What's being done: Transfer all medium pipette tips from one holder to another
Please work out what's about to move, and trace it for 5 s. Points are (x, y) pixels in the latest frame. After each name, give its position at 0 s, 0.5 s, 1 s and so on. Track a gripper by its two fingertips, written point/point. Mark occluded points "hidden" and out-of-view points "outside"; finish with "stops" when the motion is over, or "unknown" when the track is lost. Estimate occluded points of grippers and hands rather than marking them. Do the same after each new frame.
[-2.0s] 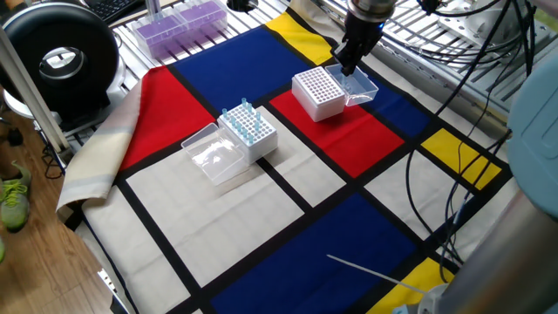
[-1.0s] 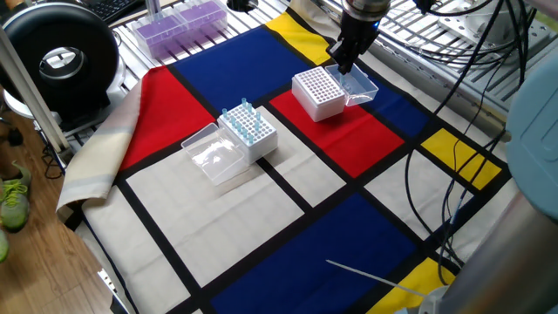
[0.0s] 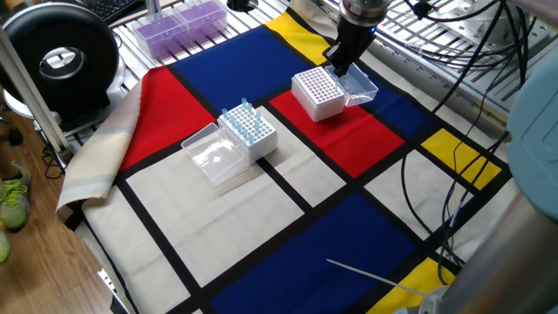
black robot gripper: (336, 76)/(341, 78) (336, 77)/(340, 78) (335, 78)/(340, 79) (338, 83)/(344, 85) (341, 76)/(346, 79) (341, 76)/(346, 79) (341, 76)/(346, 79) (315, 74)/(321, 77) (273, 92)/(280, 94) (256, 105)/(263, 106) (248, 115)/(255, 114)

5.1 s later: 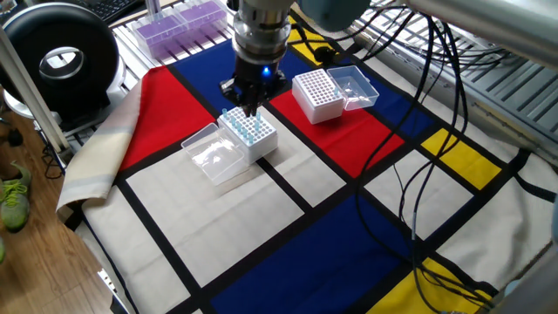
black robot gripper: (247, 117)/(254, 116) (241, 129)/(253, 126) (241, 129)/(253, 126) (241, 129)/(253, 126) (241, 129)/(253, 126) (241, 131)/(254, 128) (244, 140)/(257, 136) (245, 140)/(258, 137) (247, 142)/(259, 139) stops

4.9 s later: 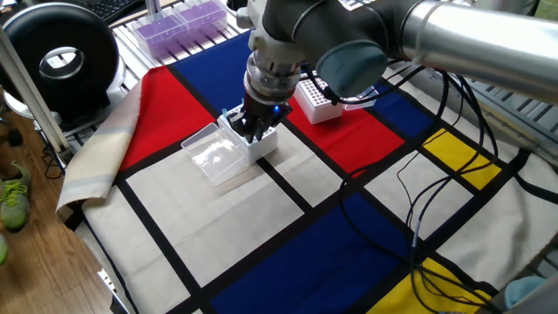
blue pipette tip: (252, 140) (252, 140) (252, 140) (268, 114) (276, 101) (295, 83) (298, 80) (298, 80) (320, 85) stops
black robot gripper: (249, 143)/(259, 140) (249, 143)/(259, 140) (249, 143)/(259, 140) (265, 108)/(271, 107) (273, 94)/(278, 94) (293, 76)/(297, 77) (296, 73)/(301, 74) (296, 73)/(301, 74) (318, 78)/(323, 79) stops

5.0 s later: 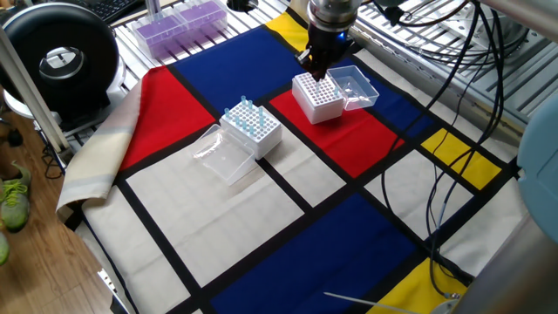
blue pipette tip: (317, 88) (317, 88) (316, 88) (316, 89) (316, 89) (316, 89) (316, 95) (316, 101) stops
black robot gripper: (316, 81)/(320, 82) (315, 81)/(319, 82) (315, 81)/(319, 82) (314, 82)/(318, 83) (314, 82)/(318, 83) (314, 82)/(318, 83) (315, 89)/(322, 88) (316, 96)/(326, 92) (316, 96)/(326, 92) (316, 96)/(326, 92) (300, 97)/(309, 94)

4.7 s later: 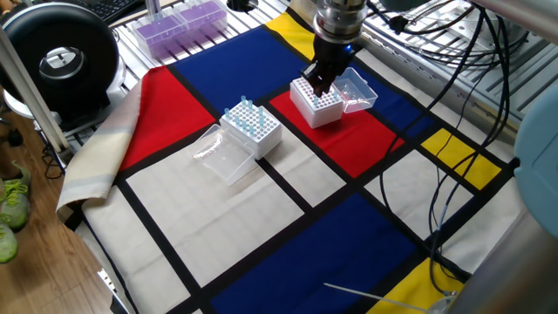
black robot gripper: (316, 96)/(326, 92) (289, 97)/(298, 94) (267, 99)/(275, 96) (267, 99)/(275, 96) (261, 102)/(269, 100) (250, 110)/(259, 107) (250, 110)/(259, 107) (253, 113)/(262, 110) (257, 119)/(268, 115) stops

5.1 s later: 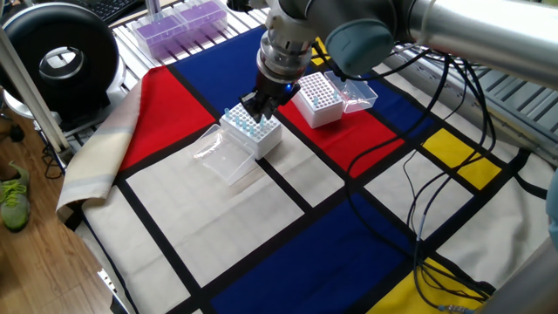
white tip holder with clear lid: (238, 141) (238, 141) (239, 141) (239, 141) (239, 141) (240, 141) (240, 141) (242, 142) (245, 142) (250, 142) (252, 141)
black robot gripper: (257, 122)/(269, 119) (259, 123)/(269, 119) (261, 123)/(269, 120) (259, 122)/(267, 120) (258, 121)/(265, 120) (257, 121)/(264, 120) (257, 121)/(264, 120) (260, 121)/(266, 120) (264, 120)/(269, 119) (267, 115)/(272, 114) (269, 113)/(274, 112)

